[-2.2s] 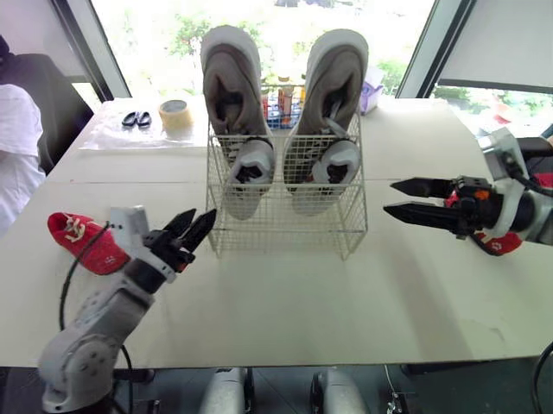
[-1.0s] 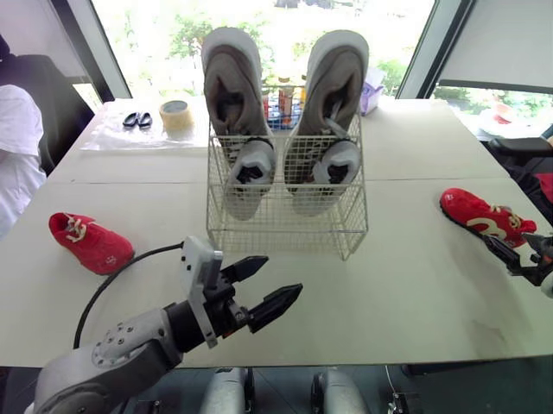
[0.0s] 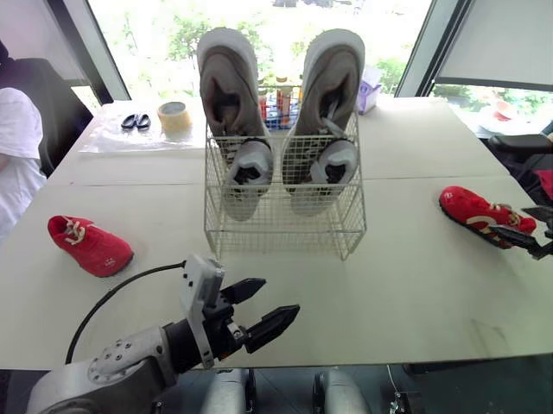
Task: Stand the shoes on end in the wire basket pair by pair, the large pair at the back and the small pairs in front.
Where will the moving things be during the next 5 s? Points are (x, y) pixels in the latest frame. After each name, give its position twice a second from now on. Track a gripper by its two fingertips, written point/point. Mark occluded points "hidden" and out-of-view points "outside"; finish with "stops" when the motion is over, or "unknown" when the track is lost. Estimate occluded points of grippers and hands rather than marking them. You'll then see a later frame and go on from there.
small red shoe: (486, 216) (485, 216) (475, 210) (461, 210) (461, 221) (464, 234) (463, 244) (465, 248) (465, 248) (464, 236) (412, 173)
left gripper: (266, 280)/(300, 305) (262, 279)/(296, 304) (257, 275)/(293, 298) (257, 271)/(292, 292) (261, 273)/(295, 297) (269, 273)/(301, 301) (278, 267)/(308, 300) (279, 266)/(309, 299) (279, 266)/(310, 298) (270, 249)/(300, 279) (268, 183)/(291, 201)
right gripper: (488, 226)/(521, 210) (481, 236)/(513, 216) (471, 230)/(493, 217) (454, 218)/(467, 211) (445, 218)/(456, 213) (460, 240)/(479, 234) (487, 271)/(520, 263) (475, 288)/(512, 278) (455, 267)/(496, 259) (453, 250)/(489, 241) (418, 195)/(448, 166)

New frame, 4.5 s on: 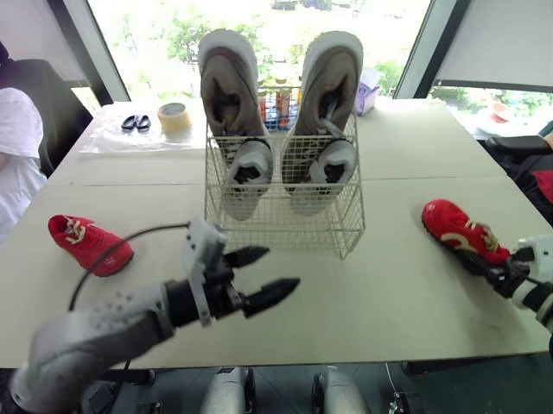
small red shoe: (464, 236) (412, 173) (361, 110) (309, 47) (264, 13) (263, 0) (287, 0) (299, 10) (311, 29) (345, 30) (360, 68)
small red shoe: (90, 246) hidden hidden hidden (75, 248) (76, 248) (77, 248) (74, 248) (76, 248) (79, 246) (80, 245)
left gripper: (270, 249)/(300, 279) (268, 183)/(291, 201) (266, 118)/(283, 123) (264, 52)/(275, 45) (235, 15)/(240, 13) (237, 0)/(242, 0) (257, 3)/(264, 0) (266, 15)/(273, 0) (273, 46)/(281, 33) (250, 66)/(264, 61) (231, 108)/(252, 114)
right gripper: (453, 250)/(489, 241) (418, 195)/(448, 166) (382, 139)/(406, 91) (347, 84)/(365, 16) (382, 31)/(392, 18) (379, 4)/(389, 8) (350, 0)/(363, 0) (347, 0)/(359, 0) (359, 0)/(370, 0) (392, 0)/(403, 0) (398, 46)/(409, 38)

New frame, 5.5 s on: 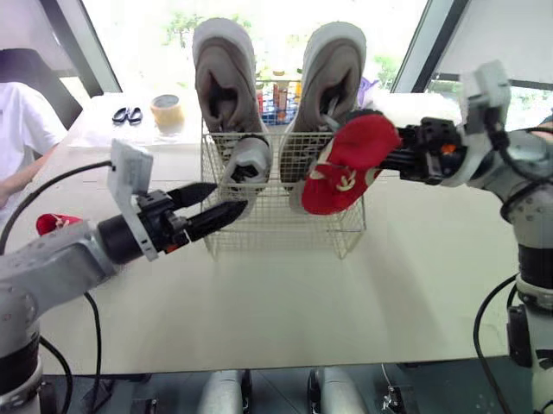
small red shoe: (348, 164) (337, 197) stops
small red shoe: (80, 244) (79, 245) (78, 246) (78, 246) (75, 248) (76, 248) (75, 248) (61, 254) (57, 152) (121, 86) (217, 149)
left gripper: (217, 185)/(248, 202) (219, 214)/(249, 229) (218, 218)/(246, 234) (195, 207)/(219, 221) (109, 145)/(118, 144) outside (52, 234)/(45, 243) (44, 233)/(38, 244) (28, 119)/(21, 131) (85, 46)/(83, 57) (193, 117)/(202, 124)
right gripper: (366, 161)/(373, 134) (351, 198)/(355, 170) (335, 199)/(339, 154) (359, 184)/(366, 137) (398, 145)/(394, 92) (376, 186)/(360, 129) (371, 193)/(358, 139) (374, 193)/(364, 141) (378, 178)/(370, 136) (379, 161)/(374, 130) (379, 156)/(376, 131)

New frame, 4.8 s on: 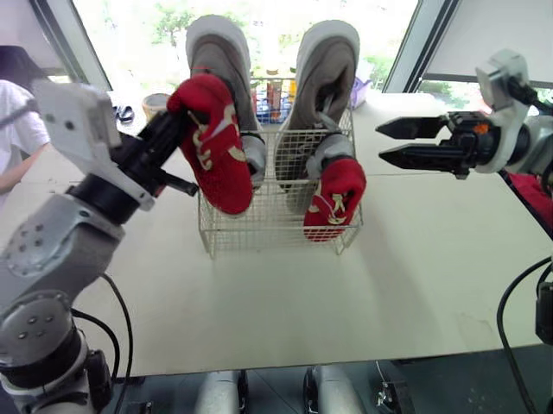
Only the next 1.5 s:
small red shoe: (213, 143) (225, 159) (228, 173) (224, 204)
left gripper: (190, 110)/(198, 116) (197, 129)/(207, 135) (202, 153)/(213, 164) (200, 187)/(211, 195)
right gripper: (378, 155)/(375, 129) (380, 158)/(378, 134) (382, 156)/(380, 134) (383, 162)/(382, 141)

